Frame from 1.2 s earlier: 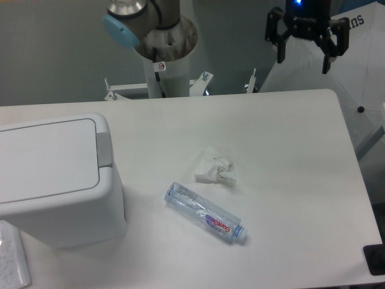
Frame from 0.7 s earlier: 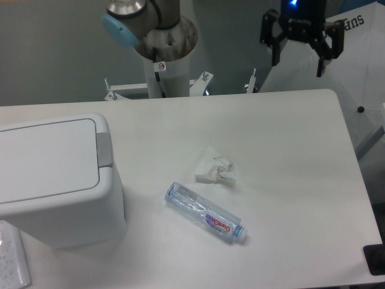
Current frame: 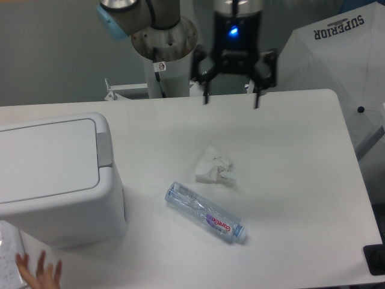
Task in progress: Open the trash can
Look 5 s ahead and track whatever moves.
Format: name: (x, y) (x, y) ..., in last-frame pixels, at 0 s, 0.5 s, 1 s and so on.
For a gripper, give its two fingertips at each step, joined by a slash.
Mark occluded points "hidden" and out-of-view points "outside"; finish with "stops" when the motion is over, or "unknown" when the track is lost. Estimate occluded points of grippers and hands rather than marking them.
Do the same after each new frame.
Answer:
gripper: (253, 106)/(207, 103) (192, 130)/(144, 128) (167, 141)/(120, 137) (160, 147)/(115, 144) (156, 151)/(111, 147) (155, 152)/(111, 148) (156, 153)/(111, 149) (153, 154)/(109, 150) stops

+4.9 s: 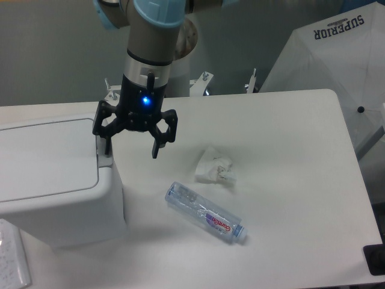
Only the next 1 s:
white trash can lid: (46, 160) (21, 159) (2, 158)
gripper: (153, 155)/(109, 152) (154, 157)/(110, 153) (162, 155)/(114, 152)

